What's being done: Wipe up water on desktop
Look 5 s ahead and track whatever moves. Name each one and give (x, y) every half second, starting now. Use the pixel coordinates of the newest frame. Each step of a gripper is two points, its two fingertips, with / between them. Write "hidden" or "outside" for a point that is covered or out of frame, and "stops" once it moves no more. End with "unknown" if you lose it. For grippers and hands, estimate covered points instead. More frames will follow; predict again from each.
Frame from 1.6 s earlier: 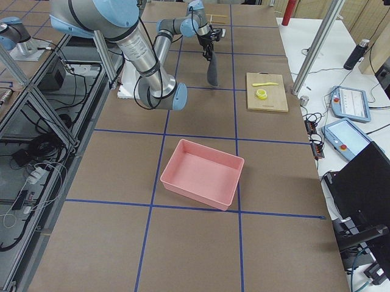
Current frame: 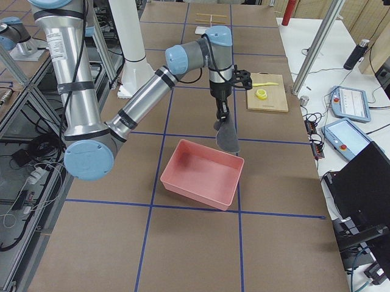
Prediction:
dark grey cloth: (227, 136) (221, 163) (221, 175) (222, 184) stops
robot's right gripper: (223, 120)/(223, 120) (216, 152)/(216, 153) (222, 164)/(225, 172) (221, 152)/(228, 169) (207, 174)/(210, 193) (193, 192)/(191, 214) (189, 191)/(187, 212) (191, 186)/(190, 207) (193, 182)/(193, 203) stops

